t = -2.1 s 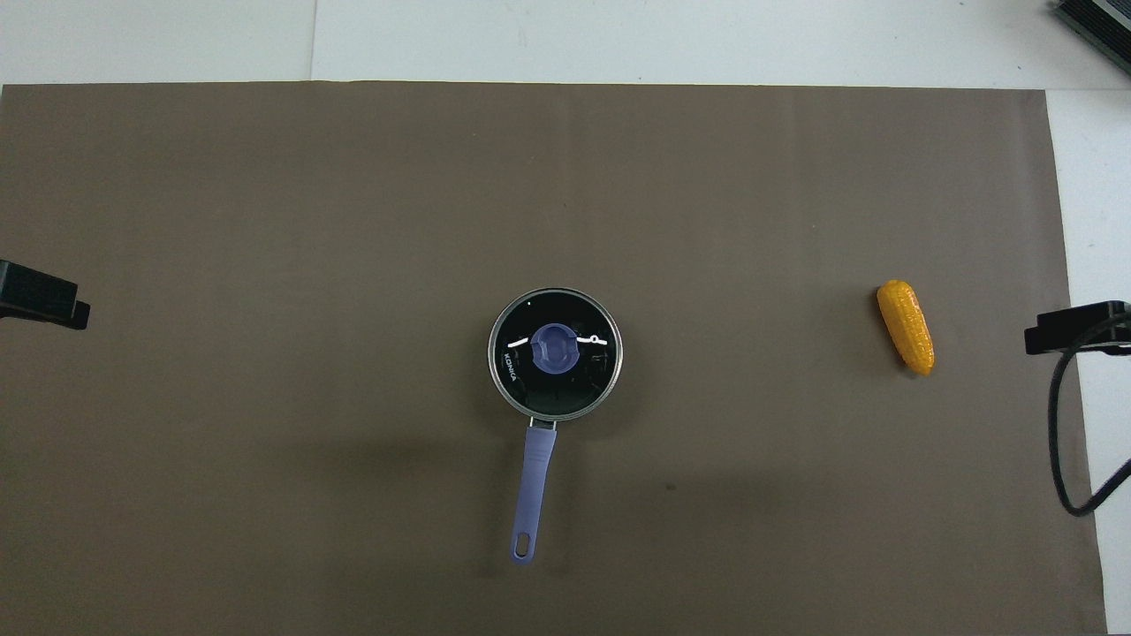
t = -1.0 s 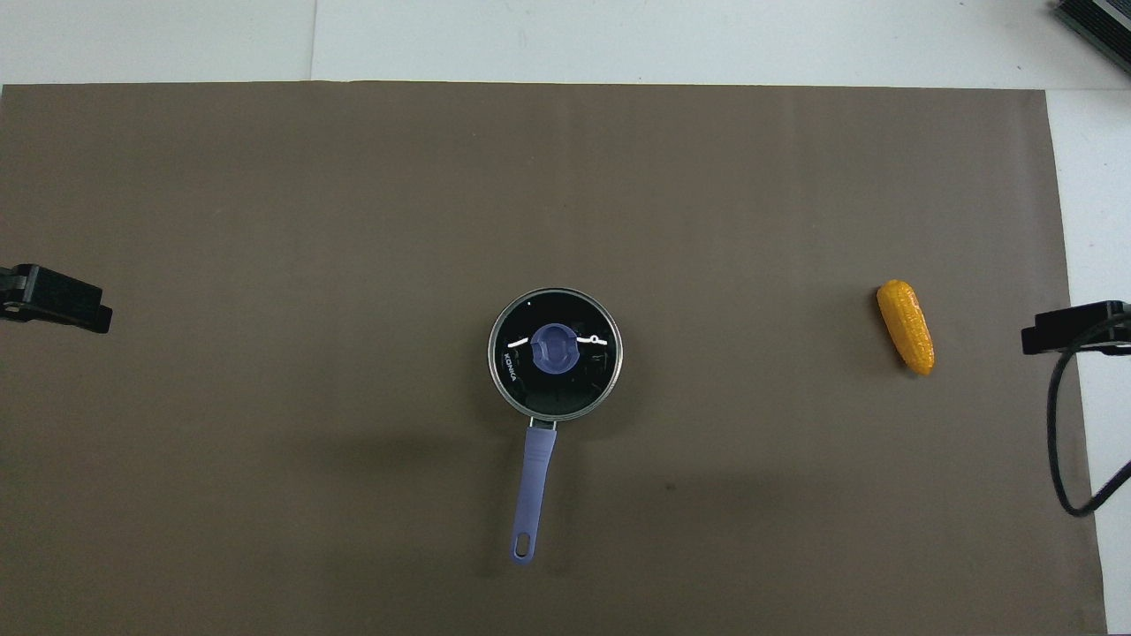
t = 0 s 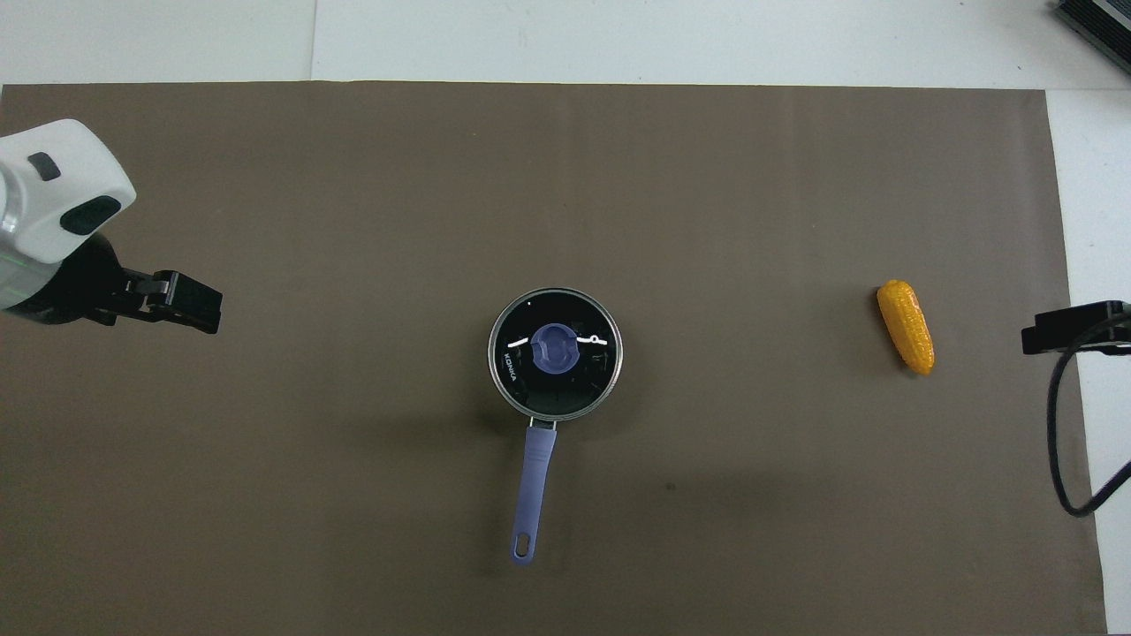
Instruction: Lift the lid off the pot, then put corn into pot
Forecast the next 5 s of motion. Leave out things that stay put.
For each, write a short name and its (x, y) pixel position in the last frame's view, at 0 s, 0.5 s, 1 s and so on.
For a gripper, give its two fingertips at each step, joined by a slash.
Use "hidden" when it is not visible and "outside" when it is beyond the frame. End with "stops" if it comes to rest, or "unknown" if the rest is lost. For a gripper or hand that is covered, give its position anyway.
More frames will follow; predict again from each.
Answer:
glass lid with blue knob: (555, 353) (555, 353) (555, 353) (555, 353) (555, 353) (555, 353) (557, 350) (547, 337) (498, 314) (439, 300) (325, 282)
yellow corn cob: (907, 327) (907, 327) (907, 327) (907, 327) (907, 327) (905, 325) (917, 306) (911, 289) (909, 291) (851, 305) (710, 330)
robot's left gripper: (242, 320)/(147, 316) (326, 328)/(231, 328) (422, 332)/(334, 337) (524, 336)/(446, 348) (581, 341)/(511, 356) (593, 340)/(525, 355) (577, 342)/(537, 351) (568, 328)/(530, 337) (498, 296)/(463, 301) (411, 284)/(376, 284) (321, 277)/(287, 274)
robot's right gripper: outside/(1034, 341) (1115, 333)/(1011, 335) (1004, 274)/(926, 293) (943, 263)/(885, 291) (931, 293)/(879, 321) (910, 302)/(889, 313) (919, 281)/(896, 292) (913, 260)/(886, 268) (914, 270)/(882, 275) (792, 296)/(760, 299) (646, 311)/(615, 313)

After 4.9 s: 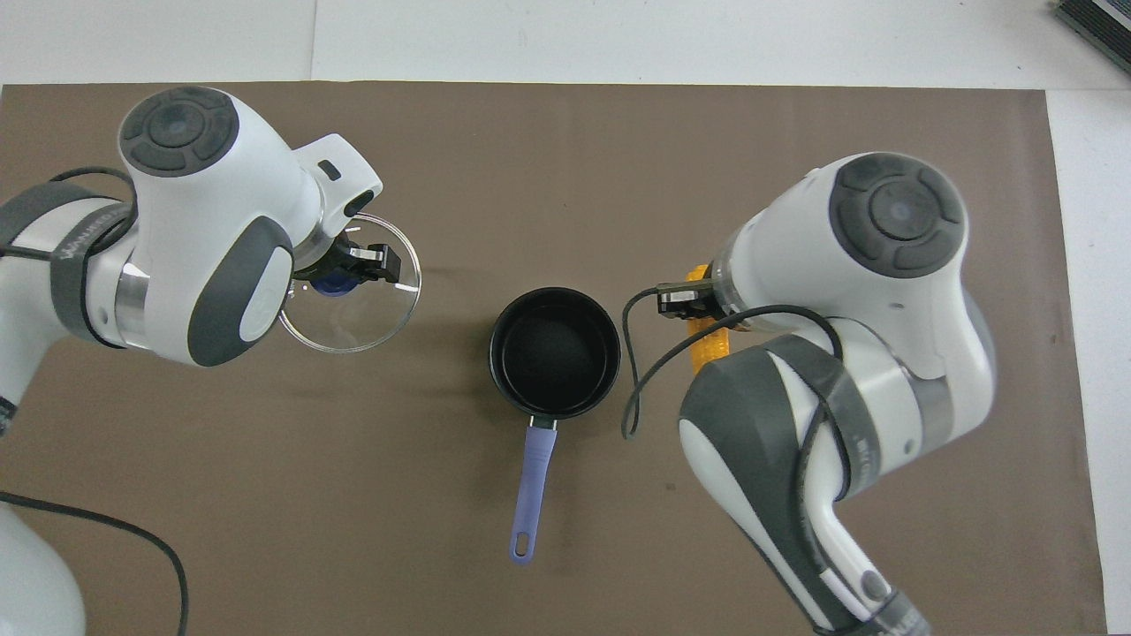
glass lid with blue knob: (350, 284) (262, 276) (239, 265) stops
yellow corn cob: (710, 330) hidden hidden hidden hidden hidden hidden (550, 371) stops
robot's left gripper: (342, 275)/(308, 272) (281, 274)/(249, 268) (253, 265)/(223, 257) (249, 268)/(220, 261) (265, 258)/(204, 247) (269, 240)/(203, 233) (231, 241)/(155, 237) (170, 267)/(83, 268) (140, 299)/(46, 301) (115, 307)/(15, 309) (116, 307)/(16, 308)
robot's right gripper: (680, 308)/(648, 310) (576, 329)/(547, 333) (566, 341)/(539, 347) (565, 343)/(540, 350) (563, 343)/(538, 352) (575, 340)/(533, 354) (630, 290)/(558, 302) (797, 257)/(710, 254) (957, 291)/(856, 281) (1095, 320)/(986, 307) outside/(1037, 308)

